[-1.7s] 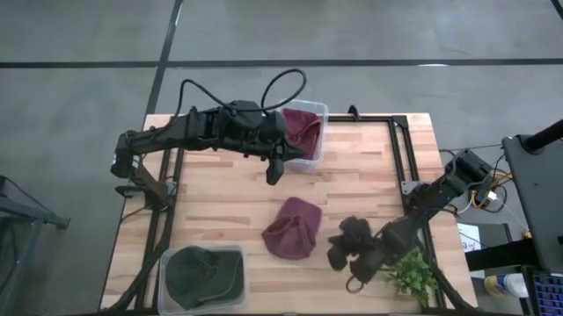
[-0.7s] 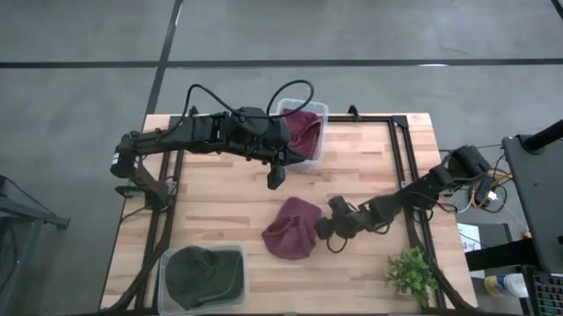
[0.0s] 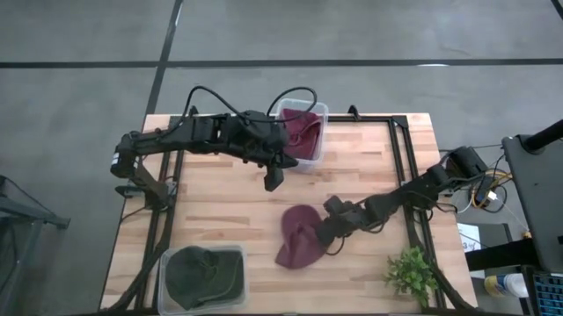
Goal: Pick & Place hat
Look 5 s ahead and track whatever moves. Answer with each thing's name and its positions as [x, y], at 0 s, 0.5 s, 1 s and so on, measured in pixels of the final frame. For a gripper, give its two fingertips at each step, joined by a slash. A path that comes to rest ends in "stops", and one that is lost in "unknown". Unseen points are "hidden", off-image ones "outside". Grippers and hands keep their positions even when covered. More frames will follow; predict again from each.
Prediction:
maroon cap: [302, 237] [300, 224] [298, 211] [297, 201] [297, 198] [307, 161] [315, 142] [319, 147] [322, 154] [323, 159] [324, 163]
robot's left gripper: [299, 162]/[299, 162] [286, 172]/[287, 174] [288, 176]/[290, 184] [293, 176]/[295, 185] [296, 180]/[296, 181] [296, 141]/[296, 141] [296, 124]/[297, 124] [301, 133]/[301, 133] [304, 140]/[304, 140] [305, 145]/[306, 147] [305, 140]/[306, 144]
robot's right gripper: [319, 225]/[319, 225] [321, 207]/[321, 207] [321, 191]/[321, 191] [319, 188]/[319, 188] [317, 189]/[318, 188] [330, 188]/[335, 179] [322, 189]/[325, 182] [317, 175]/[320, 170] [317, 171]/[317, 171] [316, 176]/[316, 176] [316, 187]/[316, 187]

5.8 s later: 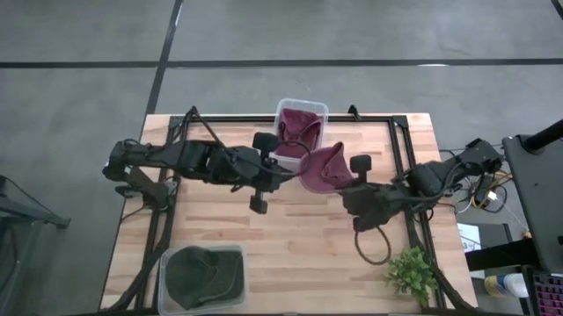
maroon cap: [325, 170] [320, 170] [317, 171] [312, 170] [306, 165] [306, 137] [294, 111] [299, 126] [301, 132] stops
robot's left gripper: [292, 171]/[291, 176] [298, 171]/[296, 182] [297, 178]/[295, 189] [295, 174]/[295, 176] [293, 170]/[293, 171] [284, 149]/[284, 150] [275, 122]/[275, 122] [286, 135]/[286, 136] [288, 152]/[288, 156] [281, 137]/[284, 146] [278, 180]/[278, 180]
robot's right gripper: [336, 189]/[336, 189] [332, 192]/[332, 192] [330, 191]/[330, 191] [327, 191]/[327, 190] [327, 179]/[328, 172] [337, 175]/[343, 156] [337, 175]/[344, 156] [337, 176]/[344, 157] [337, 178]/[344, 160] [337, 180]/[344, 164] [331, 193]/[331, 193]

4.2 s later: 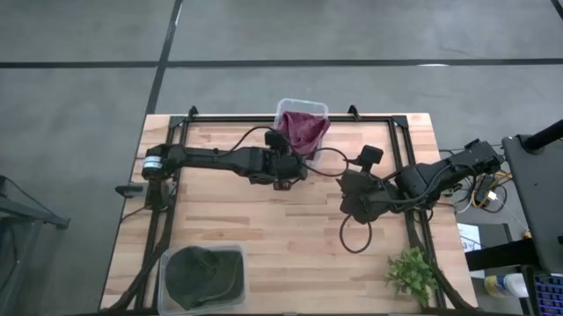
robot's left gripper: [287, 151]/[288, 160] [284, 154]/[285, 160] [268, 193]/[268, 193] [231, 197]/[231, 197] [217, 205]/[217, 205] [211, 205]/[211, 205] [215, 201]/[215, 201] stops
robot's right gripper: [337, 178]/[344, 161] [335, 187]/[339, 177] [330, 205]/[330, 205] [351, 202]/[351, 202] [358, 205]/[358, 205] stops

